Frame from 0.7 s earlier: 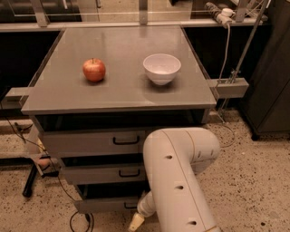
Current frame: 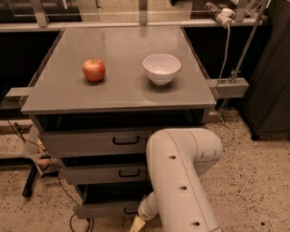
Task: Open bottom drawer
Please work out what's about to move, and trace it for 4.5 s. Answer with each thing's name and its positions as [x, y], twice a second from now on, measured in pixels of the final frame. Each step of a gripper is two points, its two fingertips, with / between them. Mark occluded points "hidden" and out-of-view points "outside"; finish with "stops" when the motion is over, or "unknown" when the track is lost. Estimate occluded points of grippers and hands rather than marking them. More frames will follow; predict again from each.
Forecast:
gray drawer with black handle: [132, 197] [132, 199] [132, 202] [132, 202] [132, 205] [132, 208] [132, 209] [133, 213] [133, 216] [133, 218]
robot gripper: [131, 230]/[140, 208] [131, 230]/[140, 210] [131, 230]/[140, 212] [133, 230]/[141, 214] [136, 230]/[142, 218] [138, 230]/[143, 221] outside outside outside outside

